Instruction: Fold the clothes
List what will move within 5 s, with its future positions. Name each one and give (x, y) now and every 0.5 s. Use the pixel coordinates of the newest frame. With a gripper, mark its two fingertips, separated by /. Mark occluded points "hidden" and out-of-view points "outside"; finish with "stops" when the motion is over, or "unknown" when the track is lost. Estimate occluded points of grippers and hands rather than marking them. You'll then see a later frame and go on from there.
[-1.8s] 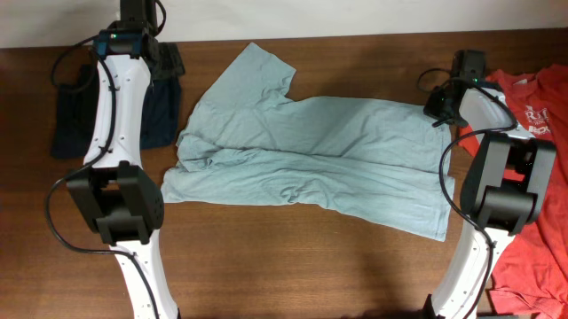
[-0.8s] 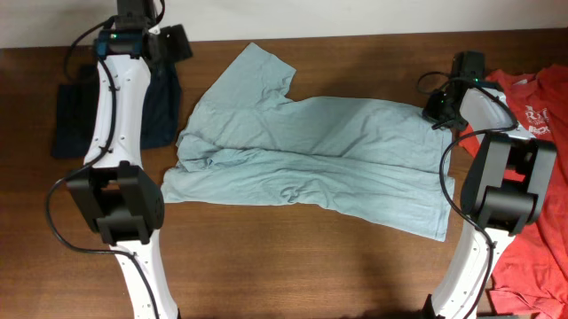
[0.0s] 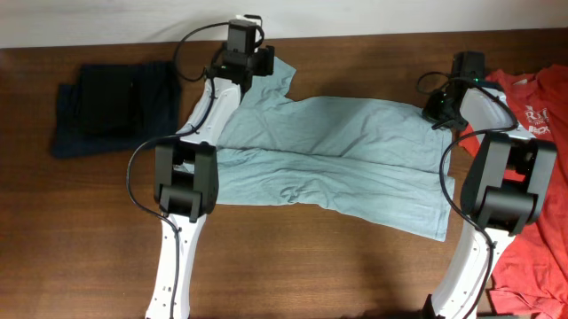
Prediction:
robot's left gripper: (237, 49)/(267, 52) (236, 67)/(263, 69) (232, 84)/(255, 88) (241, 42)/(269, 46) (262, 60)/(285, 64) (264, 66)/(280, 69) (266, 64)/(267, 65) (256, 65)/(271, 67) (258, 65)/(269, 67) (261, 63)/(268, 64) (260, 69)/(270, 71)

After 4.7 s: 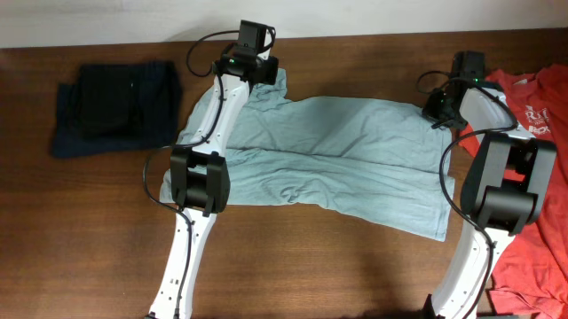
light blue t-shirt: (314, 151) (314, 150) (314, 150) (314, 149) (316, 147) (317, 153) (314, 160) (308, 167) (301, 174) stops
robot's left gripper: (259, 64)/(270, 66) (263, 69)/(268, 70) (253, 61)/(255, 61) (227, 62)/(230, 62) (205, 50)/(205, 50) (195, 69)/(195, 69) (185, 74)/(185, 74) (184, 78)/(184, 78) (191, 122)/(191, 122) (186, 149)/(186, 149) (182, 164)/(182, 164)
robot's right gripper: (437, 116)/(437, 116) (437, 115)/(437, 115) (436, 117)/(437, 117) (442, 105)/(442, 106) (450, 104)/(451, 104) (457, 121)/(457, 121) (458, 130)/(459, 130) (458, 136)/(458, 136) (442, 175)/(442, 175) (444, 197)/(444, 197) (442, 197)/(442, 198)

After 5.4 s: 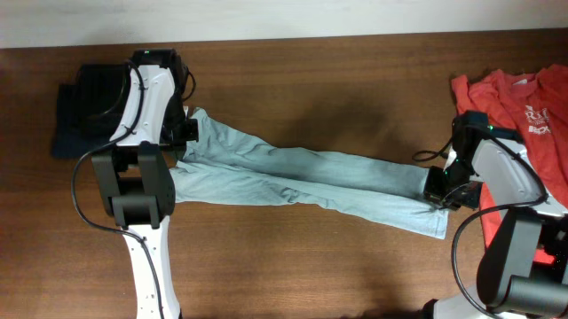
light blue t-shirt: (300, 175) (300, 175) (300, 175) (300, 175) (300, 175) (304, 168) stops
robot's left gripper: (180, 164)/(180, 164) (167, 164)/(192, 162) (189, 123)/(193, 123) (199, 129)/(202, 129) (199, 128)/(203, 128) (198, 124)/(205, 123) (199, 119)/(205, 118) (206, 122)/(206, 122) (221, 128)/(221, 128) stops
robot's right gripper: (437, 207)/(437, 207) (423, 205)/(447, 213) (438, 180)/(438, 180) (419, 201)/(419, 201) (416, 196)/(416, 196) (422, 161)/(422, 161) (436, 157)/(437, 157) (418, 136)/(418, 136) (356, 138)/(356, 138) (300, 155)/(300, 155) (304, 187)/(304, 187)

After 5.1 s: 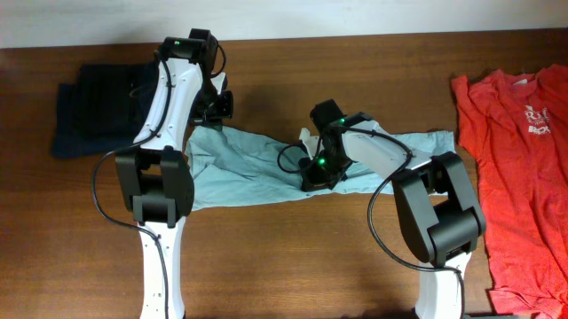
robot's left gripper: (221, 128)/(221, 128) (221, 128)/(221, 128) (210, 138)/(210, 138) (209, 143)/(209, 143) (215, 162)/(215, 162) (213, 187)/(213, 187) (213, 186)/(213, 186) (215, 125)/(215, 125) (207, 133)/(207, 133) (192, 145)/(192, 145) (193, 130)/(202, 127)
robot's right gripper: (304, 190)/(304, 190) (309, 187)/(309, 187) (365, 162)/(367, 163) (382, 157)/(385, 157) (386, 157)/(389, 157) (387, 157)/(390, 157) (388, 157)/(391, 157) (388, 157)/(391, 157) (387, 162)/(391, 162) (387, 162)/(391, 162) (397, 157)/(404, 158)

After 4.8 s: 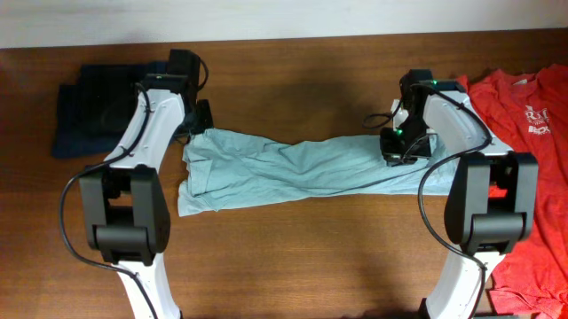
light blue t-shirt: (309, 169) (309, 169) (309, 169) (309, 169) (310, 169) (320, 166) (341, 163) (333, 163) (315, 165) (308, 166) (306, 166)
robot's left gripper: (190, 129)/(196, 128) (180, 133)/(219, 124) stops
robot's right gripper: (389, 164)/(392, 164) (432, 146)/(461, 154) (457, 148)/(484, 155) (433, 159)/(467, 168) (442, 161)/(443, 161) (457, 147)/(457, 147) (483, 139)/(484, 139) (443, 126)/(443, 126) (374, 137)/(374, 137) (340, 145)/(341, 144) (331, 147)/(335, 145)

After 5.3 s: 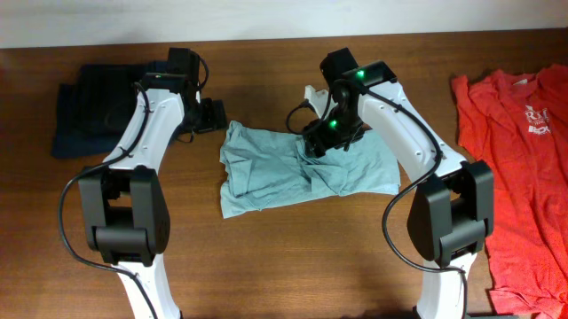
robot's right gripper: (306, 155)/(330, 145) (341, 147)/(344, 146) (347, 164)/(349, 164) (324, 174)/(325, 174) (315, 169)/(316, 169) (351, 158)/(353, 159) (322, 184)/(324, 184) (306, 179)/(308, 179) (322, 159)/(324, 159) (337, 166)/(339, 166) (340, 176)/(342, 176)

